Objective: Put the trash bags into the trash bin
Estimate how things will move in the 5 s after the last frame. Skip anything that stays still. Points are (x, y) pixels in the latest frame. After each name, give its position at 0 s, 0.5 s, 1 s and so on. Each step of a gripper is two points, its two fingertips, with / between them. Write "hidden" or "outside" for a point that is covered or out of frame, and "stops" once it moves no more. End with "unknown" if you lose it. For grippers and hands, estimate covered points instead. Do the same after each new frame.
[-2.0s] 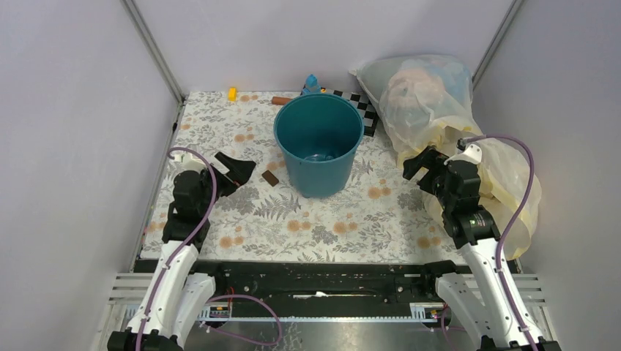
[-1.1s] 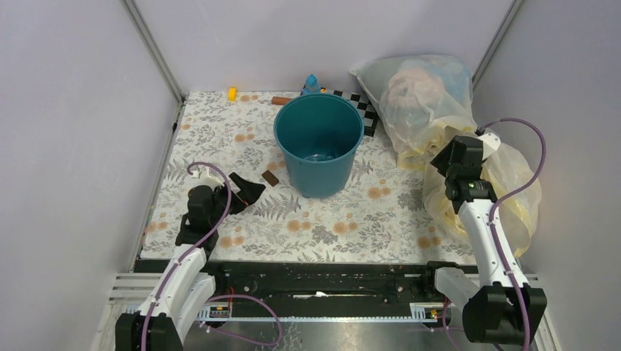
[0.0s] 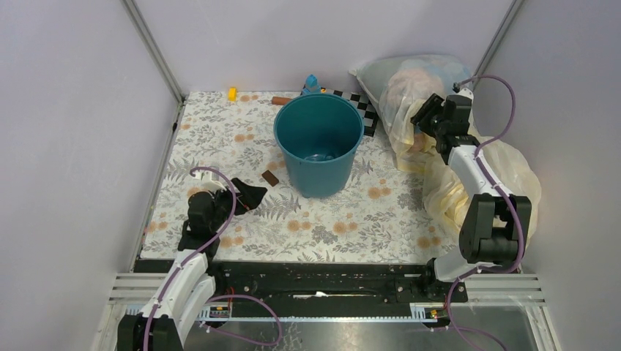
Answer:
blue plastic trash bag: hidden hidden (428, 126) (437, 124) (445, 128) (438, 136) (421, 172) (385, 208) (371, 214) (367, 214) (357, 215)
robot's left gripper: (249, 193)/(265, 188) (249, 194)/(265, 189) (251, 193)/(266, 188) (251, 193)/(267, 188) (251, 193)/(267, 188) (253, 193)/(268, 189) (257, 192)/(272, 189) (273, 194)/(284, 197) (304, 208)/(315, 219) (326, 210)/(339, 222) (325, 206)/(325, 206)
robot's right gripper: (412, 114)/(424, 121) (426, 124)/(440, 134) (424, 112)/(427, 114) (441, 121)/(441, 121) (447, 129)/(447, 129) (455, 93)/(455, 93) (422, 98)/(422, 98) (390, 154)/(390, 154) (342, 175)/(342, 175) (336, 176)/(336, 176) (332, 179)/(333, 179)

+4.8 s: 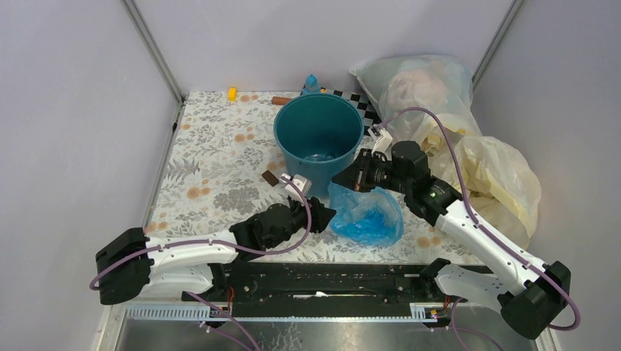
blue plastic trash bag: (366, 215) (339, 215) (323, 218) (323, 220) (326, 214) (335, 189) (336, 119) (341, 184) (342, 189) (344, 191) (381, 202)
robot's left gripper: (325, 205)/(335, 210) (307, 210)/(307, 210) (292, 221)/(292, 221) (292, 223)/(292, 223) (292, 217)/(292, 217) (289, 213)/(289, 213) (257, 133)/(257, 133) (287, 220)/(287, 220) (299, 216)/(299, 216) (287, 215)/(287, 215) (314, 223)/(314, 223)
robot's right gripper: (333, 178)/(333, 178) (338, 185)/(355, 182) (358, 209)/(375, 208) (350, 225)/(363, 221) (367, 204)/(367, 204) (386, 192)/(386, 192) (400, 106)/(400, 106) (381, 192)/(381, 192) (388, 185)/(388, 185) (409, 167)/(409, 167) (451, 153)/(451, 153)

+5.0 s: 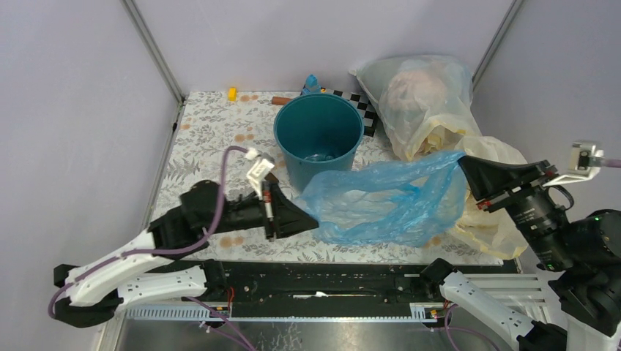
blue plastic trash bag: (384, 203) (395, 204) (372, 204) (349, 201) (338, 194) (330, 187) (335, 187) (337, 191) (341, 194) (337, 199) (334, 201)
teal trash bin: (318, 143) (317, 142) (315, 139) (310, 133) (299, 124) (290, 118) stops
robot's left gripper: (322, 222)/(322, 222) (328, 213)/(328, 213) (325, 210)/(325, 210) (305, 182)/(305, 182) (298, 179)/(298, 179) (291, 180)/(291, 180) (285, 168)/(285, 168) (287, 167)/(287, 167) (290, 163)/(290, 163) (297, 165)/(297, 165) (298, 166)/(298, 166)
robot's right gripper: (458, 151)/(458, 151) (404, 167)/(404, 167) (367, 173)/(367, 173) (339, 161)/(339, 161) (321, 151)/(321, 151) (321, 152)/(321, 152) (356, 149)/(356, 149) (389, 161)/(389, 161) (403, 165)/(418, 169) (355, 171)/(363, 166) (319, 195)/(339, 179)

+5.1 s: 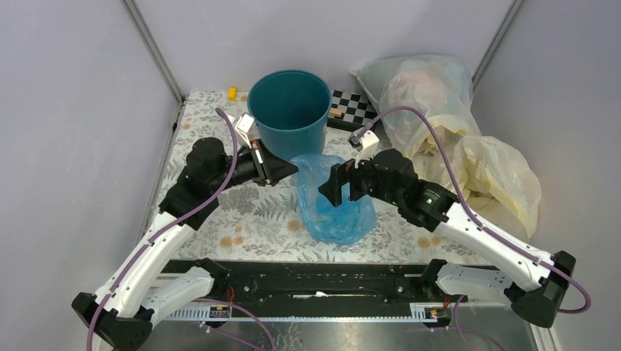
blue plastic trash bag: (334, 201) (332, 202) (332, 196) (340, 187) (346, 187) (352, 181) (355, 177) (356, 178) (358, 182) (361, 193) (361, 197)
robot's left gripper: (298, 167)/(298, 167) (294, 167)/(294, 167) (290, 173)/(290, 173) (280, 174)/(290, 175) (288, 165)/(310, 174) (290, 161)/(312, 167) (299, 165)/(318, 168) (317, 160)/(317, 160) (303, 174)/(318, 175) (314, 186)/(329, 185) (323, 193)/(328, 192)
robot's right gripper: (319, 188)/(343, 174) (325, 172)/(351, 161) (333, 125)/(366, 117) (352, 118)/(387, 111) (342, 133)/(375, 125) (340, 138)/(369, 129) (346, 139)/(375, 134) (343, 161)/(352, 159) (351, 186)/(351, 186) (356, 212)/(356, 212) (359, 217)/(359, 217)

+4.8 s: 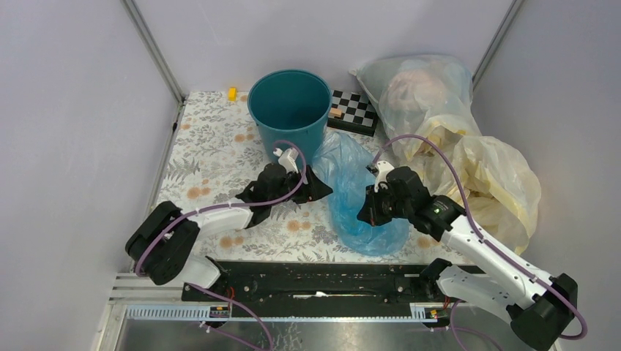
blue plastic trash bag: (361, 197) (360, 198) (362, 200) (361, 205) (356, 207) (348, 196) (335, 198) (321, 200) (315, 202) (310, 203) (306, 197)
robot's left gripper: (319, 192)/(332, 189) (322, 191)/(322, 191) (325, 196)/(325, 196) (321, 203)/(321, 203) (314, 204)/(314, 204) (302, 187)/(302, 187) (300, 161)/(300, 161) (309, 167)/(309, 167) (312, 166)/(312, 166) (320, 164)/(320, 164) (327, 163)/(327, 163)
robot's right gripper: (358, 216)/(358, 216) (360, 216)/(372, 212) (344, 185)/(364, 178) (330, 202)/(349, 192) (347, 203)/(348, 203) (390, 174)/(391, 174) (382, 175)/(411, 174) (337, 181)/(337, 181) (296, 207)/(296, 207) (284, 225)/(284, 225) (268, 210)/(268, 210)

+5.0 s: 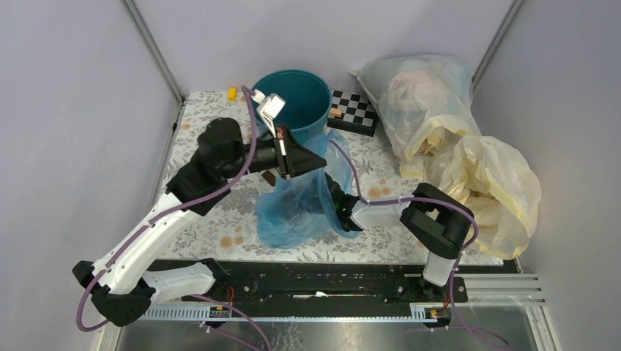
blue plastic trash bag: (306, 197) (324, 184) (339, 148) (319, 104) (310, 101) (302, 97) (296, 92) (301, 76) (292, 86) (287, 86) (286, 92)
robot's left gripper: (327, 161)/(327, 161) (309, 151)/(309, 151) (283, 151)/(283, 151) (239, 86)/(239, 86) (246, 70)/(246, 70) (256, 68)/(256, 68) (248, 73)/(248, 73) (223, 57)/(223, 57) (233, 57)/(233, 57) (232, 34)/(232, 34) (224, 45)/(225, 44)
robot's right gripper: (269, 211)/(269, 211) (285, 209)/(285, 208) (301, 155)/(301, 155) (293, 90)/(293, 90) (290, 108)/(290, 108) (291, 134)/(291, 134) (287, 127)/(294, 125) (278, 105)/(294, 98) (277, 120)/(291, 114) (280, 135)/(294, 129) (282, 142)/(295, 134)

